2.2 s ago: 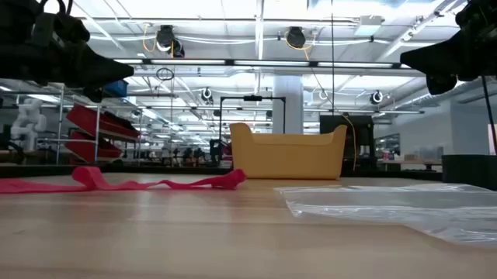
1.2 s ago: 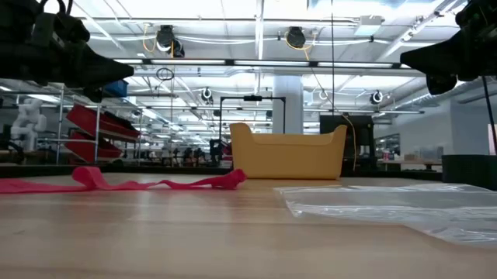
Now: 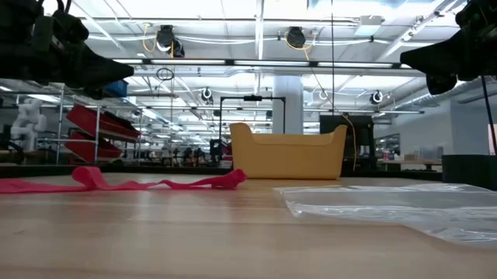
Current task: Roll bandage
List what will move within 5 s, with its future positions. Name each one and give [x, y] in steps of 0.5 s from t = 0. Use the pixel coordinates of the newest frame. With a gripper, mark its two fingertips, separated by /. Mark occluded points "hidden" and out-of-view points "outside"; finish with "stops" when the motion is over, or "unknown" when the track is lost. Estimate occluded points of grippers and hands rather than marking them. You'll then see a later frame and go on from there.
green bandage: [473, 171] [473, 171] [473, 171] [473, 171] [473, 171] [473, 171] [473, 171] [473, 171] [473, 171] [473, 171] [429, 151]
robot's left gripper: [132, 74]/[132, 74] [133, 72]/[133, 72] [138, 86]/[138, 86] [135, 86]/[135, 86] [133, 67]/[133, 67] [138, 80]/[139, 80] [144, 81]/[144, 81] [161, 89]/[161, 89] [185, 105]/[185, 105] [196, 107]/[196, 106] [198, 101]/[199, 100]
robot's right gripper: [401, 57]/[401, 57] [395, 51]/[395, 51] [388, 71]/[388, 71] [383, 81]/[383, 82] [382, 74]/[387, 78] [386, 105]/[389, 110] [385, 108]/[388, 110] [402, 109]/[403, 109] [445, 129]/[443, 126] [465, 161]/[460, 157] [452, 172]/[451, 171]

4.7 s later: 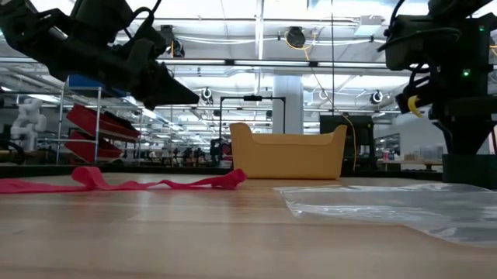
green bandage: [473, 171] [399, 138] [325, 105] [278, 84] [269, 82] [266, 80] [277, 81] [275, 84] [272, 85] [269, 85] [268, 81]
robot's left gripper: [199, 100]/[199, 99] [199, 93]/[199, 93] [204, 18]/[205, 17] [239, 13]/[242, 6] [251, 12]/[254, 7] [259, 10]/[262, 4] [259, 17]/[262, 15] [261, 4]/[263, 4] [263, 4]/[263, 4] stops
robot's right gripper: [464, 172]/[458, 169] [413, 165]/[413, 165] [299, 35]/[299, 35] [278, 17]/[278, 18] [271, 12]/[271, 13] [271, 11]/[271, 12] [271, 20]/[271, 21] [271, 21]/[271, 21] [270, 20]/[270, 20] [270, 16]/[270, 16] [270, 13]/[270, 14]

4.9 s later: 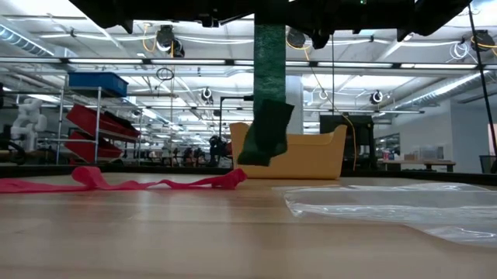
green bandage: [268, 84] [269, 71] [266, 74] [265, 81] [266, 84] [266, 82] [266, 80] [267, 63] [270, 49] [272, 42] [273, 36]
robot's left gripper: [264, 3]/[265, 2] outside outside [261, 4]/[261, 4] [261, 8]/[261, 8] [261, 7]/[261, 7] [260, 8]/[260, 7] [257, 11]/[256, 11] [266, 45]/[266, 44] [266, 55]/[266, 55] [267, 50]/[267, 50]
robot's right gripper: [270, 14]/[270, 14] [284, 2]/[285, 12] [296, 44]/[295, 55] [267, 73]/[267, 83] [290, 72]/[288, 82] [270, 78]/[271, 89] [266, 98]/[266, 98] [275, 67]/[275, 67] [268, 29]/[268, 29] outside [283, 0]/[281, 1]

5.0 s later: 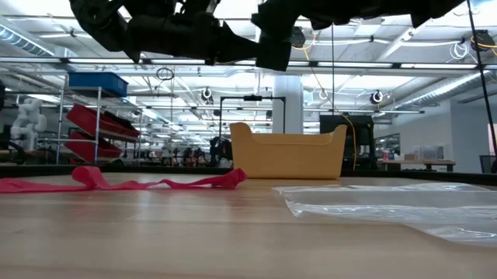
green bandage: [273, 36] [270, 13] [262, 6] [267, 8] [270, 10] [270, 13] [270, 18] [272, 18] [267, 36] [269, 49] [271, 51]
robot's left gripper: [267, 50]/[267, 50] [263, 20]/[263, 21] [255, 8]/[255, 9] [258, 12]/[258, 13] [263, 15]/[263, 15] [263, 20]/[263, 20] [263, 26]/[263, 26] [262, 11]/[262, 11] [263, 10]/[263, 11] [265, 13]/[265, 13] [267, 10]/[267, 10]
robot's right gripper: [283, 0]/[281, 1] [297, 4]/[285, 12] [302, 32]/[291, 33] outside outside outside outside [307, 26]/[307, 26] [312, 48]/[293, 58] [294, 59]/[289, 63] [296, 51]/[292, 55]

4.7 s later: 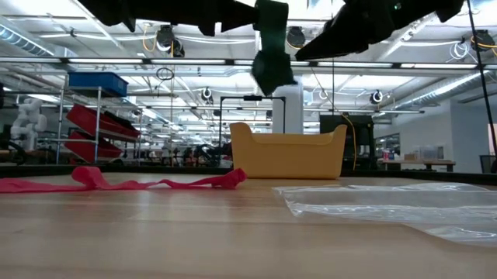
green bandage: [273, 50] [270, 51] [269, 53] [270, 53] [277, 59] [259, 35] [248, 39] [256, 71] [261, 85] [261, 98] [260, 103]
robot's left gripper: [265, 15]/[265, 16] [267, 13]/[267, 13] [267, 13]/[267, 13] [266, 15]/[266, 15] outside outside outside outside outside [248, 30]/[248, 30] [246, 26]/[246, 26]
robot's right gripper: [299, 53]/[296, 56] [293, 51]/[288, 57] [291, 52]/[287, 56] [286, 58]/[285, 59] [293, 78]/[293, 78] [274, 73]/[274, 73] [272, 118]/[272, 118] [273, 116]/[274, 122] [287, 83]/[286, 93] [292, 55]/[290, 63] [265, 79]/[263, 91]

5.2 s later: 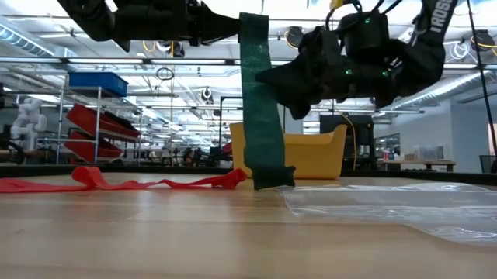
green bandage: [260, 102] [258, 92] [259, 76] [261, 59] [264, 49] [266, 44] [266, 46] [274, 48] [278, 52] [276, 58] [276, 62]
robot's left gripper: [246, 25]/[246, 25] outside outside outside [240, 6]/[239, 6] [243, 30]/[242, 29] [245, 42]/[245, 42] [250, 46]/[250, 46] [256, 42]/[255, 42] [256, 50]/[256, 50] [257, 54]/[257, 54]
robot's right gripper: [254, 79]/[251, 89] [250, 94]/[250, 94] [262, 68]/[262, 68] [263, 45]/[263, 45] [259, 31]/[259, 31] outside outside [257, 5]/[257, 5] [263, 20]/[263, 20] [270, 15]/[270, 15] [274, 18]/[274, 18]

